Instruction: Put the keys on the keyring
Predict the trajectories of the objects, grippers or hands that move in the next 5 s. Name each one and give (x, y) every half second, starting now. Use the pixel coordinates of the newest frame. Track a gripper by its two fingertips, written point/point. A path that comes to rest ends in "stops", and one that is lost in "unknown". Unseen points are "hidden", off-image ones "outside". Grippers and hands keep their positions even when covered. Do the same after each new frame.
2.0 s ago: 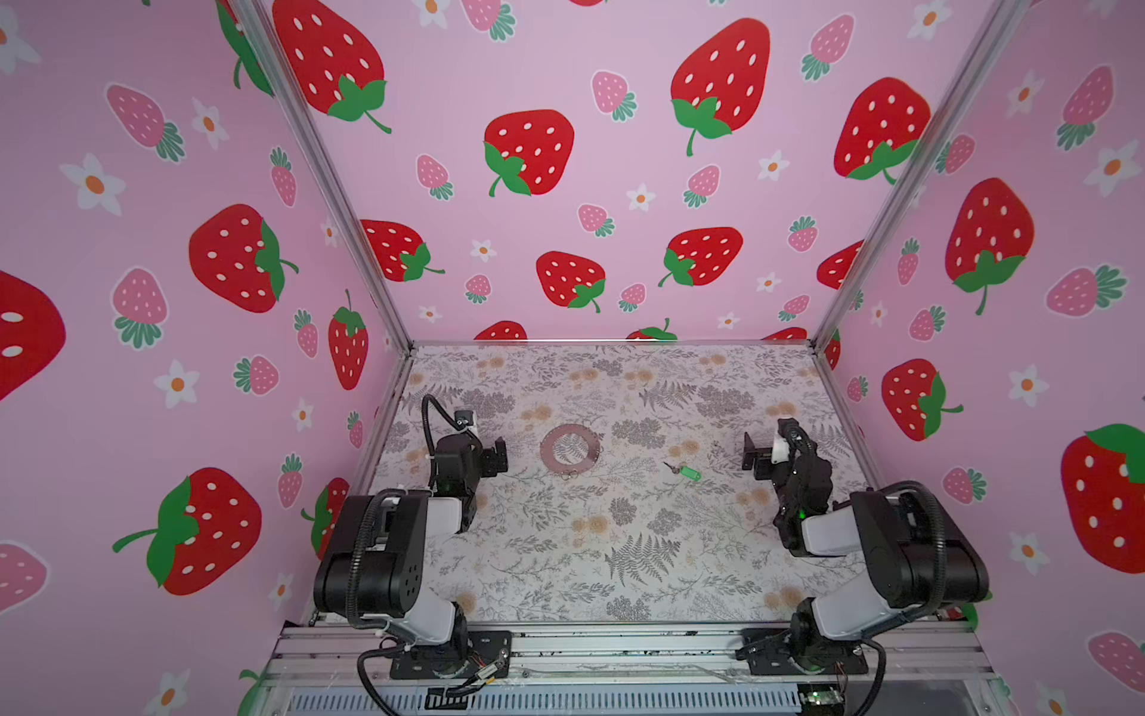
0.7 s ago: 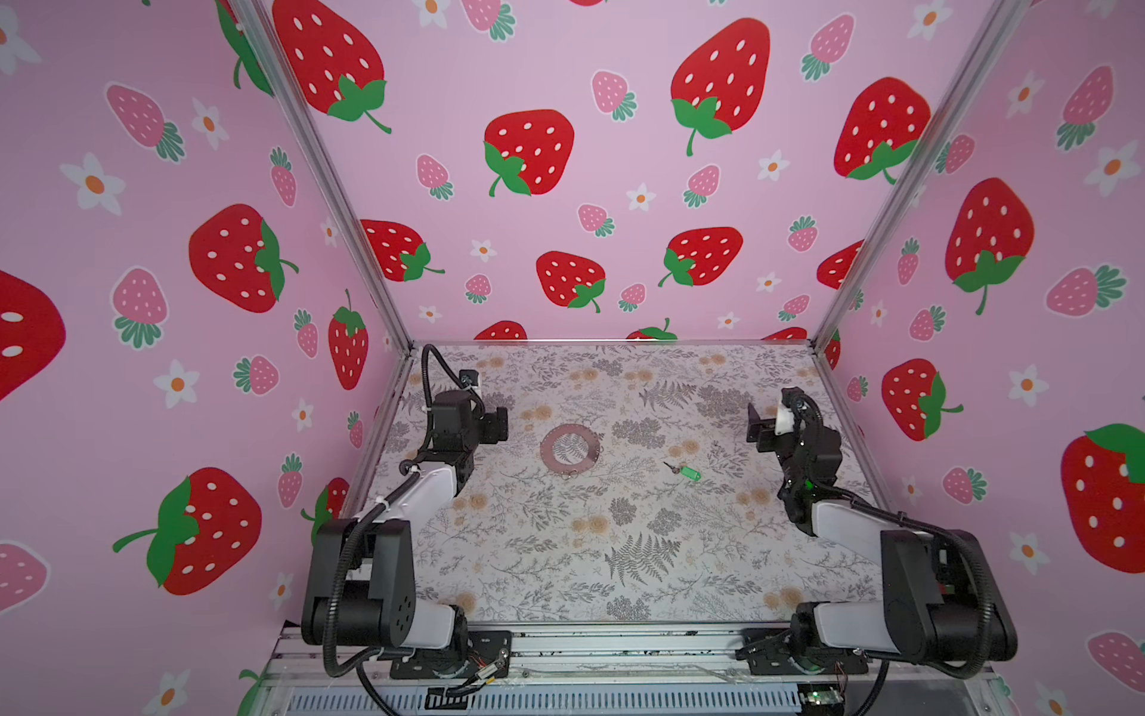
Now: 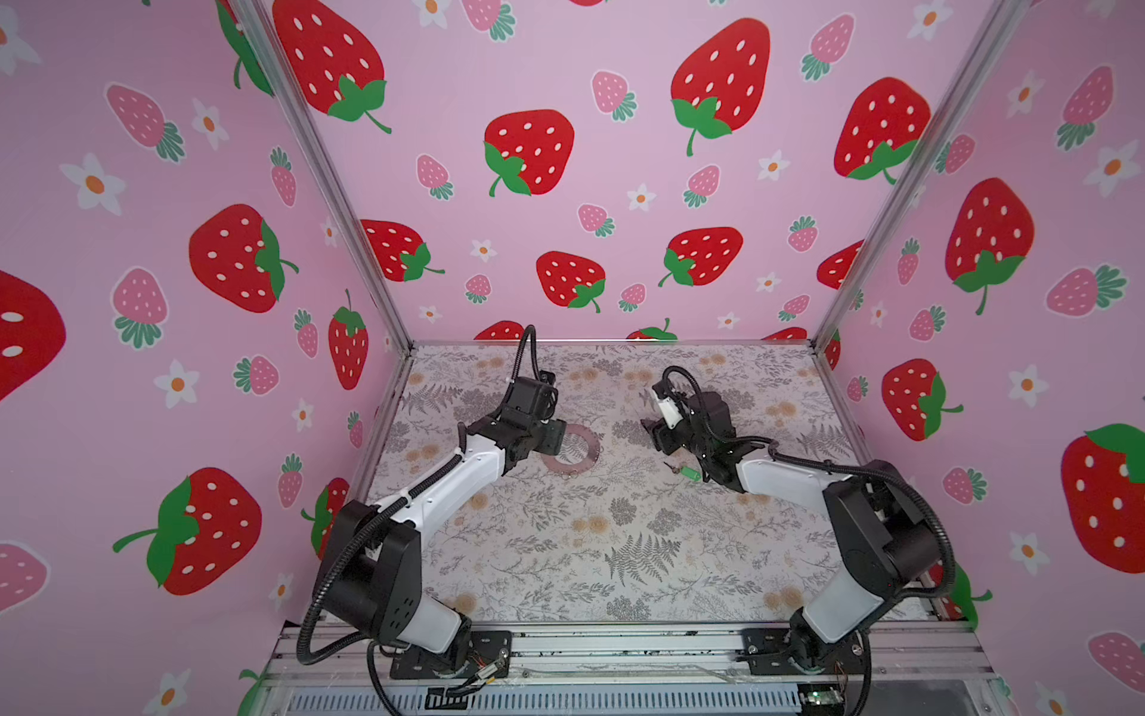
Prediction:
robot's left gripper: (528, 423)/(557, 431) (540, 453)/(567, 459) (549, 468)/(573, 475) (550, 467)/(572, 474) (549, 466)/(567, 472) (548, 464)/(563, 469) (548, 464)/(557, 468) (542, 471)/(552, 473) (550, 469)/(559, 468) stops
robot's right gripper: (642, 420)/(663, 407) (628, 429)/(646, 418) (628, 434)/(645, 425) (629, 436)/(645, 427) stops

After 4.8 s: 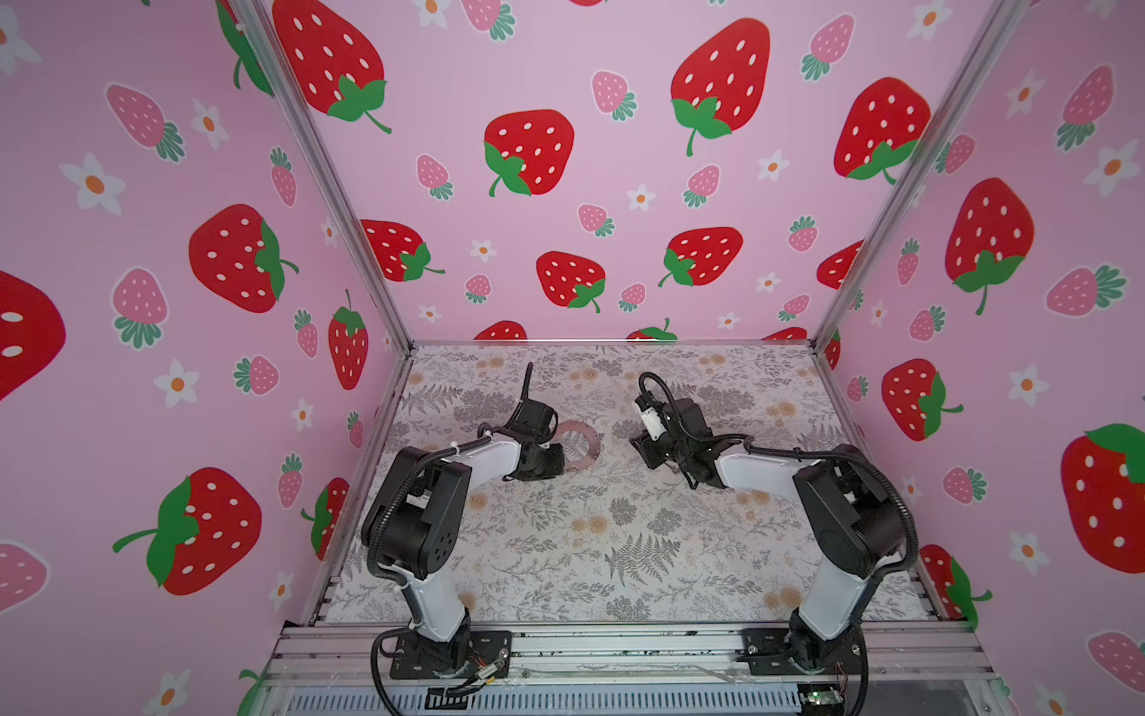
large flat metal keyring disc: (572, 446) (574, 443) (575, 441) (585, 431) (598, 428) (611, 436) (631, 441) (635, 445) (624, 434) stops
robot's left gripper: (553, 469)/(555, 469) (557, 465)/(557, 465) (560, 464)/(560, 464) (572, 420)/(572, 420) (588, 403)/(588, 403) (604, 407)/(604, 407) (620, 416)/(620, 416) (625, 414)/(625, 414) stops
robot's right gripper: (630, 440)/(642, 434) (629, 440)/(641, 434) (624, 441)/(637, 433) (624, 420)/(636, 405) (624, 409)/(632, 393) (631, 407)/(637, 390) (641, 420)/(645, 404) (652, 426)/(657, 411) (651, 421)/(655, 407) (649, 424)/(652, 412) (644, 427)/(646, 418)

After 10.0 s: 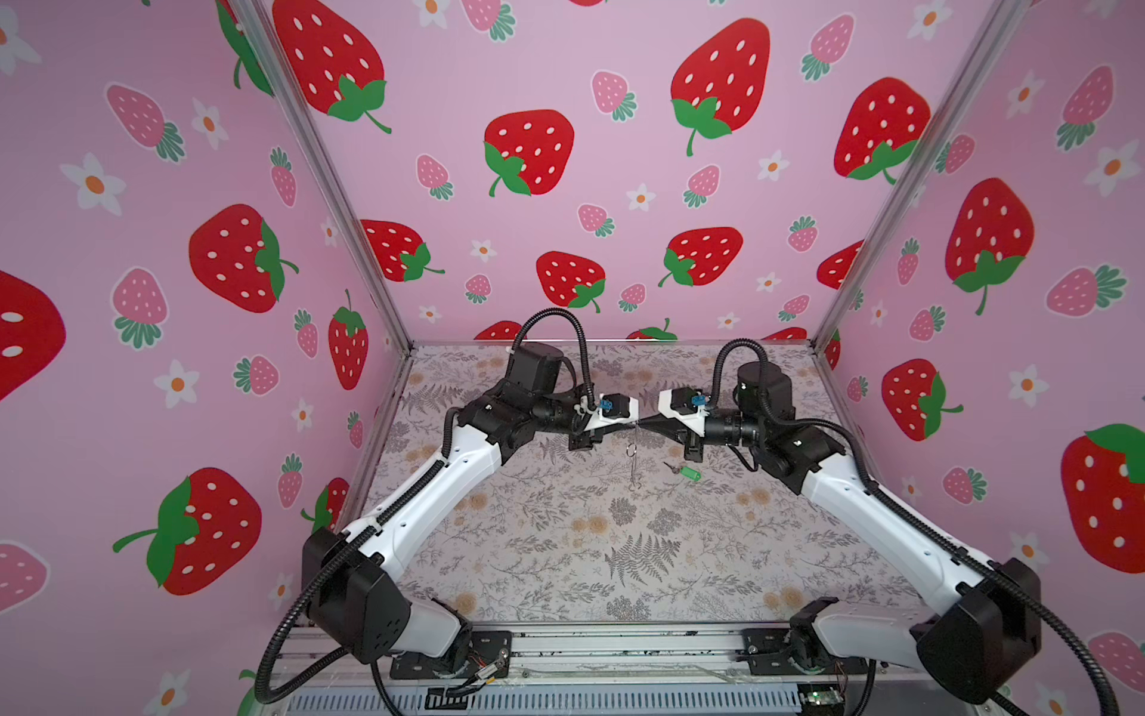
robot's right gripper: (639, 423)/(639, 423) (639, 424)/(639, 424) (638, 424)/(639, 424) (638, 425)/(639, 421) (642, 425)/(644, 417) (679, 415)/(685, 409) (690, 457)/(695, 457) (685, 455)/(692, 455) (683, 447)/(686, 438) (687, 461)/(686, 455) (686, 468)/(685, 463)

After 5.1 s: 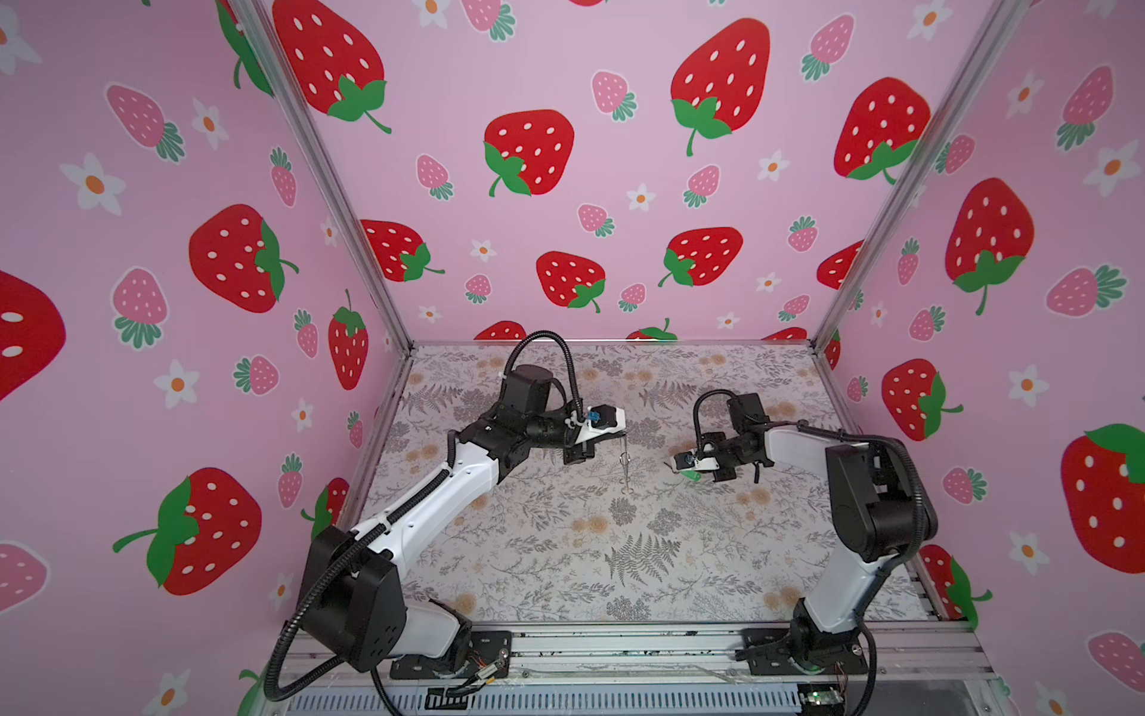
large flat metal keyring disc: (626, 458) (626, 458) (626, 458) (626, 458) (626, 458) (626, 458) (626, 458) (626, 458) (630, 465) (635, 472) (647, 470)
robot's left gripper: (623, 434)/(623, 434) (623, 434)/(623, 434) (623, 434)/(623, 434) (623, 434)/(623, 434) (623, 434)/(623, 434) (623, 434)/(623, 434) (623, 434)/(623, 434) (623, 434)/(623, 434) (627, 441)/(627, 441) (633, 450)/(633, 450) (644, 444)/(644, 444)
robot's right gripper: (686, 468)/(684, 463) (682, 466)/(681, 461) (684, 466)/(682, 461) (685, 470)/(684, 465) (683, 472)/(681, 466) (681, 468)/(681, 466) (679, 467)/(679, 467) (676, 468)/(676, 468) (682, 431)/(682, 430) (674, 424)/(674, 424) (665, 429)/(665, 429)

